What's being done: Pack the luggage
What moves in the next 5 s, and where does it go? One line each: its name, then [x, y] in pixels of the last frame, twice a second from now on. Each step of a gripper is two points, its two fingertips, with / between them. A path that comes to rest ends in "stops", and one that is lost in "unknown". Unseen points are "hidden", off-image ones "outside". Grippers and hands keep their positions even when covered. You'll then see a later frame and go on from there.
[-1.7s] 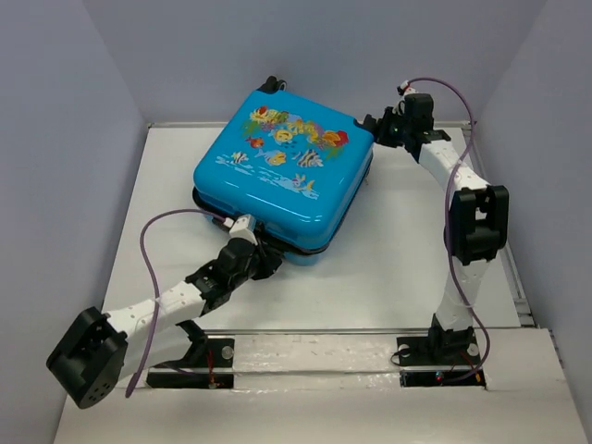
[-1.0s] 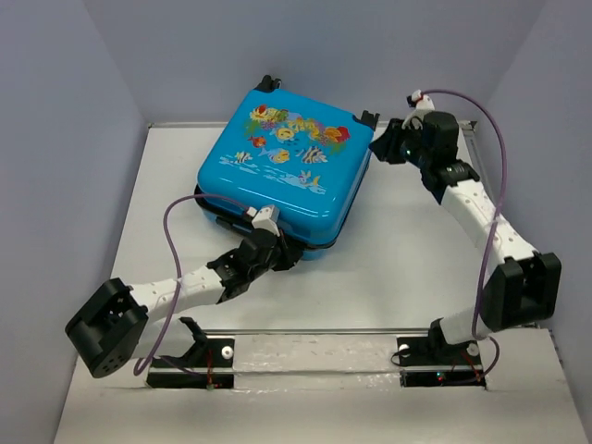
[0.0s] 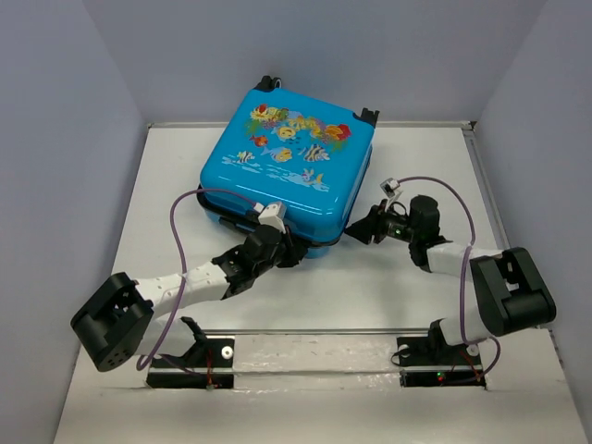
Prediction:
blue suitcase with fish print: [287, 169] [287, 169] [287, 169] [287, 169] [289, 168] [289, 168] [289, 168] [289, 168] [293, 169] [304, 179] [308, 192]
robot's left gripper: [306, 248]/[306, 248] [306, 247]/[306, 247] [306, 247]/[306, 247] [310, 244]/[310, 244] [314, 243]/[315, 243] [229, 186]/[253, 178] [164, 187]/[178, 170] [187, 195]/[199, 179] [197, 196]/[207, 179] [211, 210]/[221, 194] [213, 217]/[226, 202]
robot's right gripper: [344, 230]/[350, 226] [337, 229]/[342, 224] [336, 227]/[336, 227] [339, 244]/[339, 244] [316, 255]/[316, 255] [312, 256]/[312, 256] [315, 257]/[315, 257] [313, 256]/[313, 256] [299, 251]/[299, 251] [241, 245]/[241, 245] [217, 279]/[234, 258]

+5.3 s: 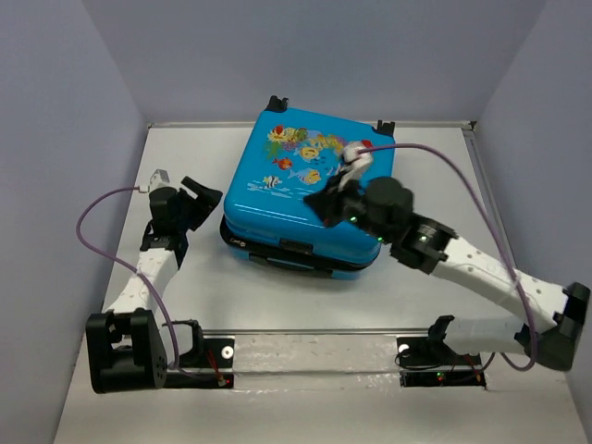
blue suitcase with fish print: [308, 192] [308, 192] [308, 190] [308, 185] [309, 182] [309, 182] [309, 182] [311, 180] [311, 179] [310, 176] [307, 181]
robot's left gripper: [206, 209]/[221, 193] [201, 194]/[217, 175] [212, 217]/[225, 198] [226, 232]/[241, 216] [214, 185]/[238, 168] [204, 128]/[228, 111] [223, 132]/[242, 114] [233, 122]/[239, 111] [231, 113]/[236, 101] [227, 97]/[234, 85] [214, 115]/[222, 103]
robot's right gripper: [302, 199]/[302, 199] [412, 195]/[412, 195] [382, 197]/[382, 197] [372, 158]/[374, 159] [368, 125]/[391, 131] [373, 153]/[396, 157] [367, 188]/[389, 186] [369, 204]/[391, 201] [371, 210]/[393, 206] [369, 216]/[390, 210] [371, 223]/[387, 219]

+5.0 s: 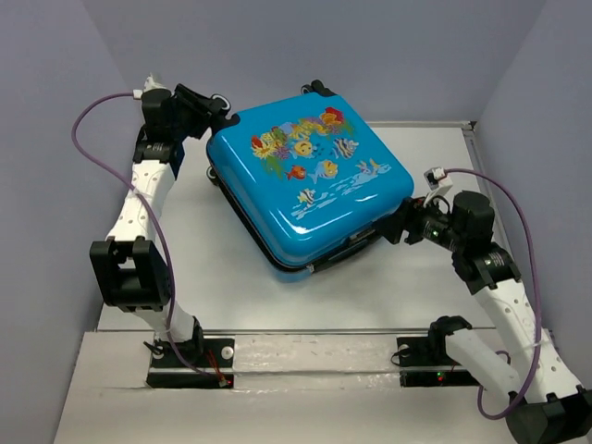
blue suitcase with fish print: [307, 181] [306, 183] [304, 185] [301, 183] [300, 182] [300, 182] [300, 182] [305, 179] [321, 176] [340, 173] [340, 173]
robot's left gripper: [214, 115]/[222, 103] [206, 151]/[214, 139] [206, 149]/[214, 136] [204, 142]/[212, 130] [169, 142]/[183, 118] [189, 183]/[193, 178] [242, 241]/[242, 241] [266, 259]/[266, 259] [296, 254]/[296, 254] [282, 247]/[305, 247] [235, 172]/[256, 159]
robot's right gripper: [371, 223]/[387, 219] [352, 241]/[360, 237] [329, 273]/[334, 269] [312, 273]/[320, 267] [302, 271]/[313, 264] [298, 274]/[307, 267] [295, 270]/[303, 265] [307, 262]/[307, 262] [317, 276]/[317, 276] [310, 267]/[310, 267] [308, 270]/[308, 270]

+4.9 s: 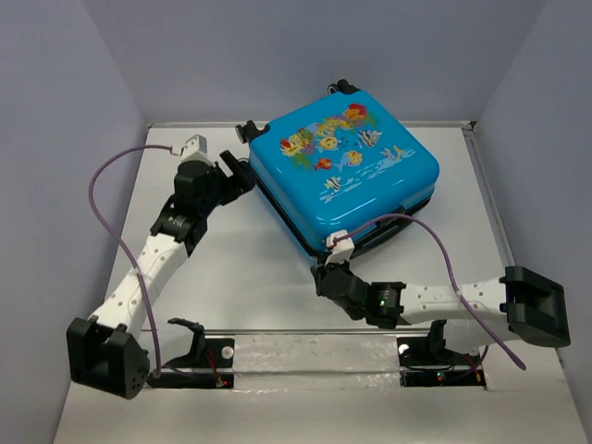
blue suitcase with fish print: [340, 173] [340, 173] [340, 173] [340, 173] [339, 175] [317, 181] [299, 185] [299, 185] [313, 174] [323, 168] [324, 168]
robot's left gripper: [233, 185]/[255, 174] [242, 144]/[260, 128] [249, 137]/[263, 121] [254, 128]/[263, 114] [249, 129]/[255, 117] [197, 171]/[202, 157] [180, 189]/[187, 174] [193, 198]/[200, 184] [250, 213]/[259, 203] [272, 208]/[284, 200] [268, 211]/[280, 204]
robot's right gripper: [309, 270]/[309, 270] [308, 271]/[308, 271] [307, 272]/[307, 272] [306, 272]/[306, 272] [307, 272]/[307, 272] [327, 262]/[327, 262] [283, 267]/[283, 267] [294, 269]/[294, 269] [345, 234]/[345, 234] [251, 300]/[251, 300] [345, 241]/[356, 239]

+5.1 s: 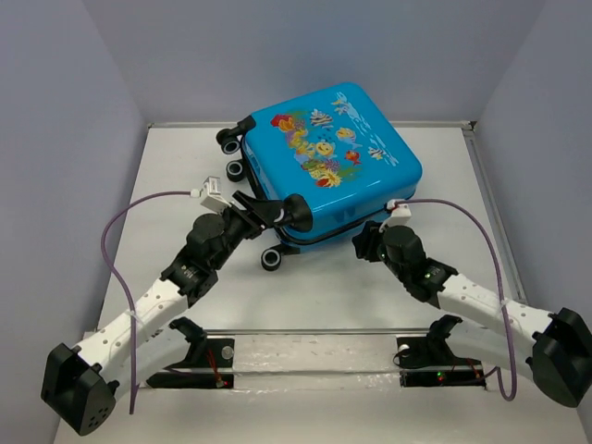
blue suitcase with fish print: [324, 168] [320, 167] [320, 167] [318, 165] [319, 164] [322, 164] [326, 167] [339, 167] [350, 168] [343, 188] [344, 189]
robot's left gripper: [268, 208]/[279, 201] [258, 203]/[269, 194] [258, 203]/[269, 195] [257, 201]/[267, 192] [254, 203]/[265, 194] [259, 196]/[275, 188] [275, 212]/[292, 210] [318, 222]/[333, 220] [310, 198]/[326, 198] [215, 161]/[242, 161] [227, 167]/[253, 174]
robot's right gripper: [353, 237]/[366, 236] [359, 226]/[373, 225] [355, 219]/[360, 218] [332, 236]/[332, 235] [287, 247]/[287, 247] [278, 243]/[278, 243] [284, 255]/[284, 254] [321, 260]/[321, 260] [323, 258]/[323, 258] [314, 281]/[314, 281] [318, 284]/[318, 284]

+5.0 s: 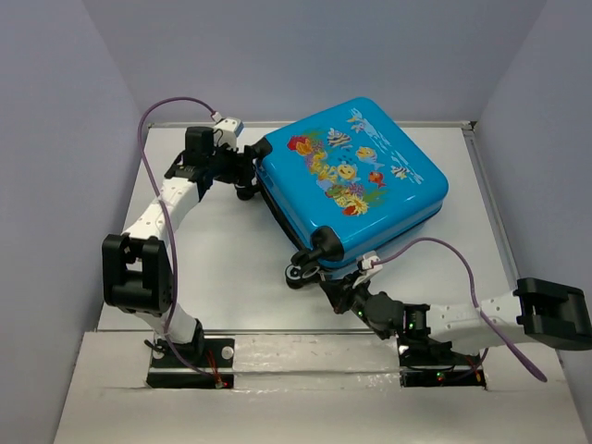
blue suitcase with fish print: [344, 189] [344, 189] [344, 189] [330, 172] [322, 164] [321, 164] [321, 164] [321, 164] [324, 161] [329, 161] [329, 161]
robot's left gripper: [228, 167]/[253, 174] [234, 159]/[258, 168] [235, 160]/[257, 168] [223, 176]/[248, 178] [283, 232]/[283, 232] [334, 242]/[353, 258] [356, 239]/[370, 248] [355, 238]/[369, 247] [359, 218]/[381, 229] [336, 169]/[362, 182] [219, 206]/[251, 205]
robot's right gripper: [318, 284]/[318, 284] [318, 284]/[318, 284] [322, 282]/[322, 282] [341, 255]/[341, 255] [359, 236]/[359, 236] [353, 250]/[353, 250] [350, 250]/[350, 250] [338, 250]/[338, 250] [299, 237]/[299, 237] [309, 266]/[309, 266] [323, 272]/[333, 268]

